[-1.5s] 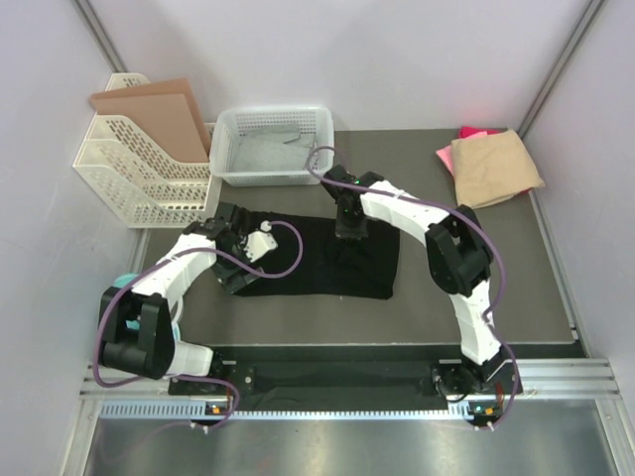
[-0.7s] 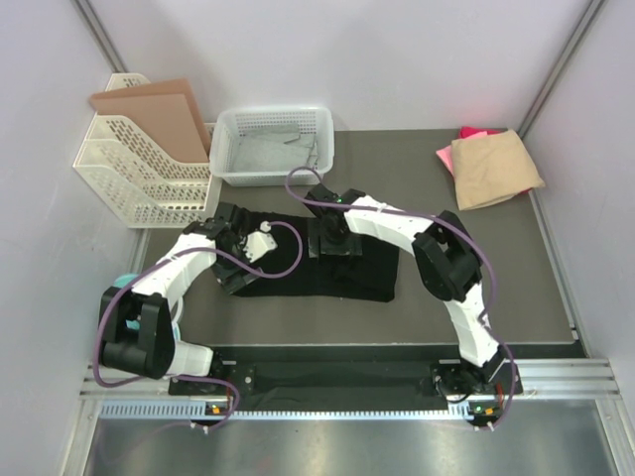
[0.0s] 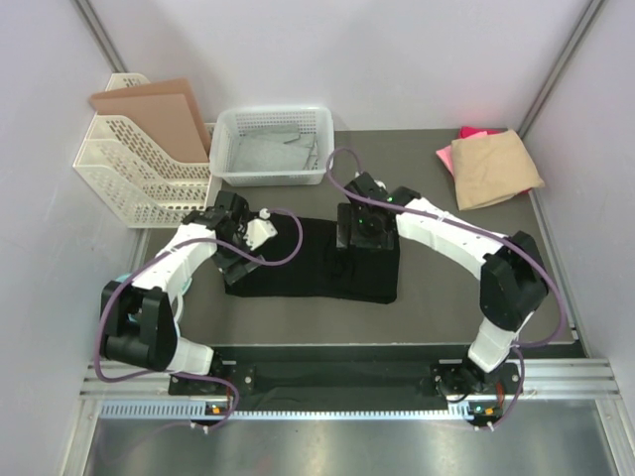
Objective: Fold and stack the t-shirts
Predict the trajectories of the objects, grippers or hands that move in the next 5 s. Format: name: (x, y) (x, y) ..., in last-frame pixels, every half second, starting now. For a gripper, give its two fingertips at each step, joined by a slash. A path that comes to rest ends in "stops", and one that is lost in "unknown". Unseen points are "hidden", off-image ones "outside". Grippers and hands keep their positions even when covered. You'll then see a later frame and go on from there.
robot's left gripper: (216, 253)/(234, 280) (219, 246)/(238, 273) (278, 228)/(293, 260) (337, 251)/(346, 285) (360, 262)/(367, 293) (357, 245)/(367, 274) (333, 241)/(341, 271) (279, 214)/(289, 245) (342, 255)/(344, 289) (352, 262)/(356, 295) (355, 252)/(361, 284)
robot's right gripper: (340, 248)/(370, 249) (357, 273)/(384, 273) (368, 237)/(396, 244) (380, 255)/(383, 257) (379, 257)/(379, 257) stops

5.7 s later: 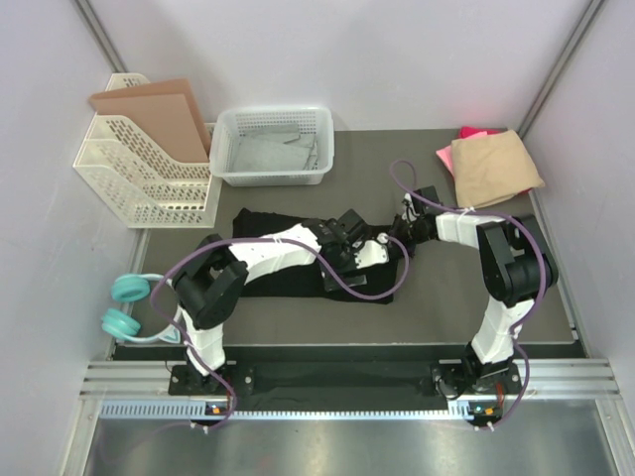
black t-shirt with blue daisy print: (314, 258) (314, 258) (314, 258) (314, 258) (314, 258) (314, 258) (314, 258) (314, 258) (311, 258) (317, 259) (354, 256)
robot's left gripper: (330, 253)/(336, 285) (306, 239)/(311, 271) (336, 245)/(339, 279) (345, 263)/(348, 295) (315, 255)/(320, 286) (298, 239)/(307, 270) (326, 244)/(334, 277) (270, 227)/(288, 256) (268, 229)/(287, 256) (259, 227)/(279, 254) (261, 232)/(279, 259)
robot's right gripper: (377, 257)/(377, 258) (377, 257)/(378, 258) (377, 257)/(378, 258) (377, 258)/(378, 258) (378, 257)/(378, 258) (378, 257)/(379, 258) (375, 245)/(391, 255) (402, 257)/(419, 270) (374, 259)/(386, 269) (380, 273)/(381, 274) (434, 268)/(435, 269)

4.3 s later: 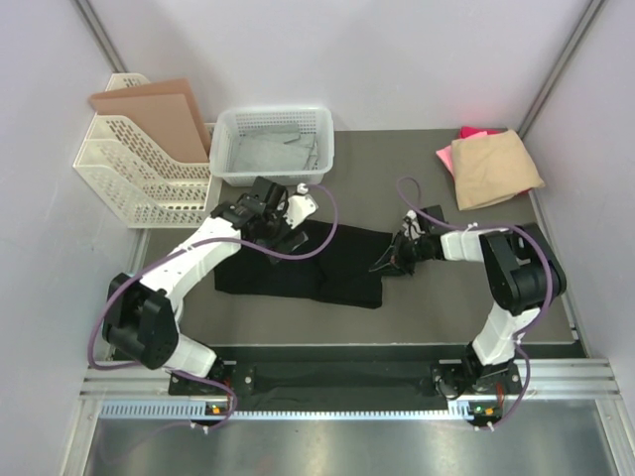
black t-shirt with blue daisy print: (305, 260) (342, 257) (379, 254) (359, 251) (344, 253) (334, 255) (332, 256) (349, 253) (377, 253) (391, 253) (364, 260)
robot's left gripper: (263, 226)/(282, 253) (259, 231)/(278, 257) (260, 229)/(280, 256) (235, 230)/(258, 255) (222, 243)/(246, 267) (223, 249)/(246, 273) (254, 255)/(272, 280) (275, 255)/(291, 281) (305, 254)/(317, 283) (295, 233)/(311, 262) (215, 231)/(242, 254)
robot's right gripper: (373, 272)/(373, 273) (417, 269)/(418, 270) (453, 255)/(454, 256) (387, 230)/(389, 230) (338, 236)/(339, 236) (332, 236)/(334, 236) (363, 231)/(365, 231) (398, 239)/(400, 240) (444, 235)/(445, 235) (455, 227)/(457, 228) (388, 225)/(389, 225)

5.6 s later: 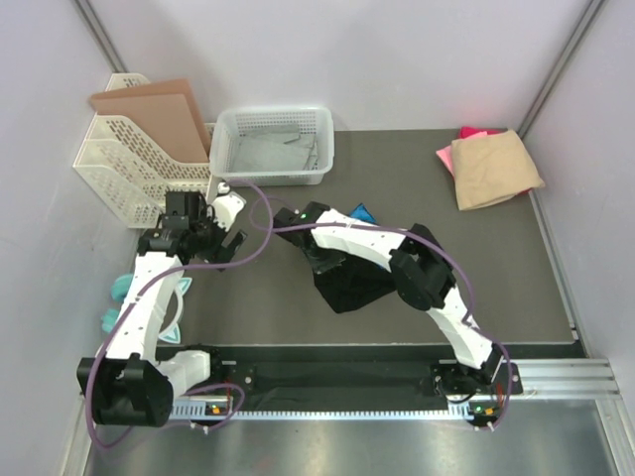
black t-shirt with blue daisy print: (354, 263) (339, 266) stops
robot's left gripper: (202, 235)/(230, 256) (205, 241)/(232, 262) (208, 243)/(235, 264) (211, 242)/(238, 263) (212, 243)/(238, 264) (288, 219)/(306, 250) (307, 228)/(327, 251) (305, 235)/(325, 256) (298, 238)/(318, 259) (293, 241)/(313, 262) (286, 237)/(307, 257)
robot's right gripper: (335, 272)/(336, 271) (314, 280)/(323, 276) (312, 232)/(338, 235) (342, 215)/(354, 229) (345, 224)/(358, 238) (345, 225)/(359, 238) (362, 216)/(377, 227) (355, 258)/(368, 271) (358, 271)/(374, 282) (328, 268)/(343, 274) (322, 296)/(336, 305)

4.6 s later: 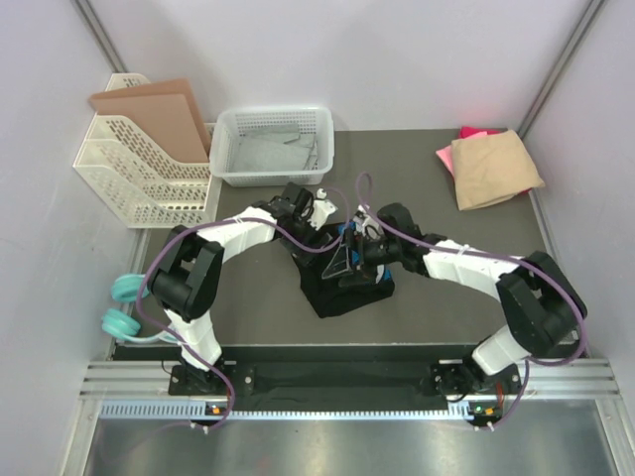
robot's left gripper: (293, 241)/(313, 262) (276, 226)/(299, 244) (244, 187)/(272, 204) (217, 207)/(248, 228) (216, 220)/(246, 242) (207, 232)/(239, 254) (201, 241)/(233, 263) (214, 241)/(244, 264) (285, 244)/(302, 274) (324, 267)/(333, 297) (336, 281)/(344, 310)
robot's right gripper: (323, 276)/(338, 283) (322, 297)/(335, 306) (311, 275)/(324, 284) (318, 239)/(332, 249) (322, 245)/(334, 258) (325, 228)/(335, 241) (329, 223)/(340, 237) (334, 228)/(348, 236) (332, 230)/(347, 240) (343, 232)/(358, 243) (343, 231)/(357, 242)

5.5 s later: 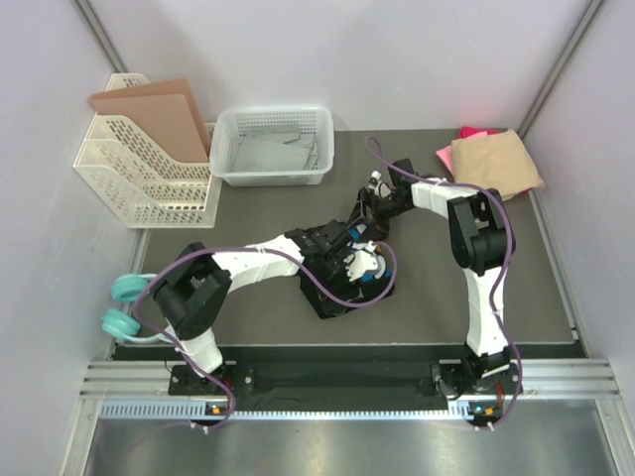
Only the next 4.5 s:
robot's left gripper: (334, 285)/(342, 314) (333, 294)/(340, 323) (321, 233)/(338, 262) (298, 211)/(319, 236) (297, 204)/(319, 224) (294, 223)/(314, 244) (294, 225)/(314, 246) (288, 222)/(309, 242) (287, 224)/(307, 244) (291, 216)/(312, 235)
robot's right gripper: (343, 231)/(357, 242) (343, 231)/(357, 243) (345, 223)/(364, 235) (350, 224)/(371, 236) (362, 246)/(384, 260) (372, 256)/(394, 269) (373, 271)/(394, 286) (364, 277)/(386, 290) (367, 279)/(391, 290) (357, 293)/(379, 305)

